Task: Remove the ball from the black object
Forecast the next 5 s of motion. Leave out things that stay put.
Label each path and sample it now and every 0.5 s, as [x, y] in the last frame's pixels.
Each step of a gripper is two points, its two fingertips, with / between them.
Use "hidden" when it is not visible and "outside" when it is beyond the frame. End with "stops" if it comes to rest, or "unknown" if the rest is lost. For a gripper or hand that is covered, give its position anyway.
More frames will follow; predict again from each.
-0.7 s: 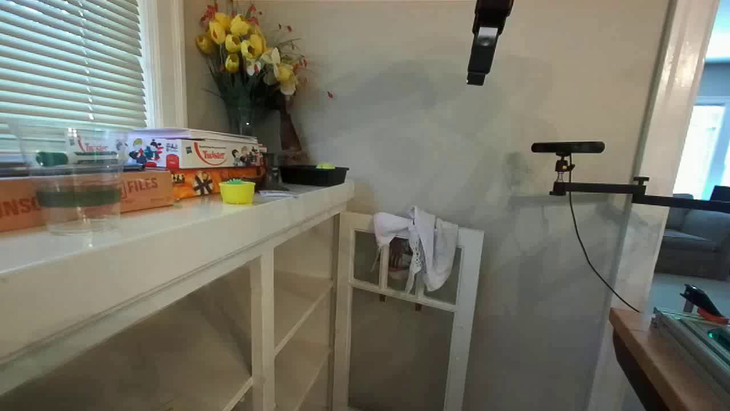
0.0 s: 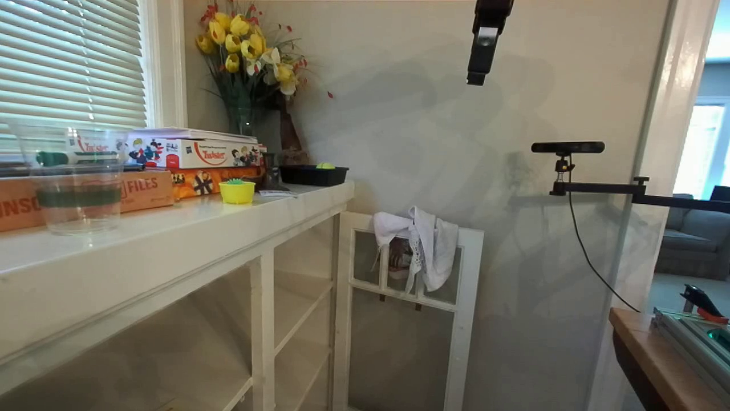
gripper: [475, 86]/[478, 76] [472, 86]/[474, 76] [427, 79]/[408, 72] [416, 95]/[393, 90] [414, 93]/[391, 88] [399, 89]/[377, 84] [362, 97]/[343, 94] [356, 91]/[338, 87] [364, 123]/[344, 122] [345, 133]/[324, 131] [339, 149]/[319, 148]

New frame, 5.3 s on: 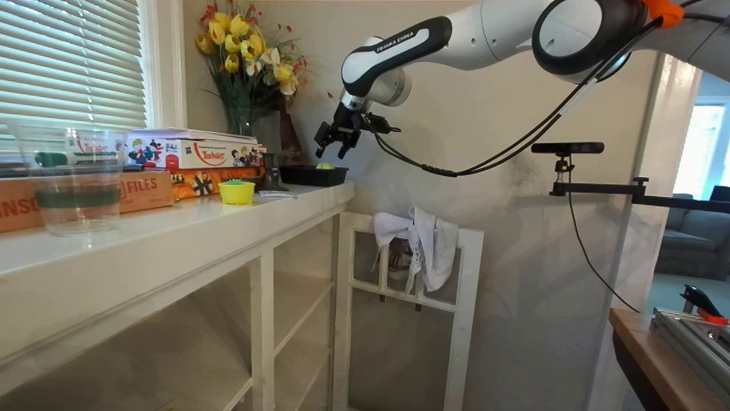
yellow-green tennis ball: [325, 172] [325, 172] [325, 166] [324, 159] [315, 141] [295, 132] [285, 145] [284, 165] [286, 175] stops
gripper: [339, 158]/[319, 157] [334, 167]/[314, 167] [330, 173]/[315, 172] [329, 169]/[316, 169] [321, 139]/[308, 139] [293, 127]/[283, 126] [282, 149]/[271, 148] [283, 168]/[272, 167] [288, 174]/[275, 173] [293, 106]/[271, 98] [292, 73]/[261, 62]

